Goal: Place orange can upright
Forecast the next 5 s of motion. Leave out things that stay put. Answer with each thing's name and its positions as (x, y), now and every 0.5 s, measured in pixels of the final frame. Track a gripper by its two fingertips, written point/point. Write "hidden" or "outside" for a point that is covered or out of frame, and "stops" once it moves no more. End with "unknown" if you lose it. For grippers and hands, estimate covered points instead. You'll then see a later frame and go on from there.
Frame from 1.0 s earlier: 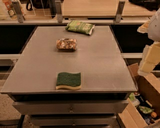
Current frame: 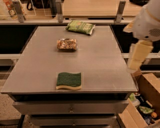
orange can: (67, 44) (67, 44) (67, 44) (67, 44) (67, 44) (67, 44) (67, 44) (67, 44) (67, 45) (67, 44) (67, 41)
robot gripper: (131, 72)/(124, 30) (102, 66)/(97, 29) (81, 59)/(80, 29) (72, 56)/(72, 29) (66, 54)/(66, 30) (63, 55)/(64, 31) (62, 55)/(64, 32) (63, 54)/(64, 34) (63, 54)/(64, 35) (64, 51)/(64, 39) (62, 48)/(63, 37)

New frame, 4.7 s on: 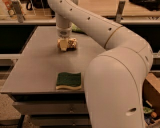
orange can: (68, 43) (66, 40) (66, 36) (66, 34) (66, 34) (66, 37) (66, 39) (66, 39) (67, 40) (69, 42) (71, 44)
robot gripper: (64, 50)/(64, 40) (62, 46)/(63, 35) (60, 42)/(62, 30) (60, 40)/(61, 26) (60, 40)/(61, 25) (60, 42)/(61, 28) (60, 44)/(62, 31) (61, 44)/(62, 31) (61, 43)/(62, 32) (62, 45)/(64, 35) (65, 46)/(67, 37)

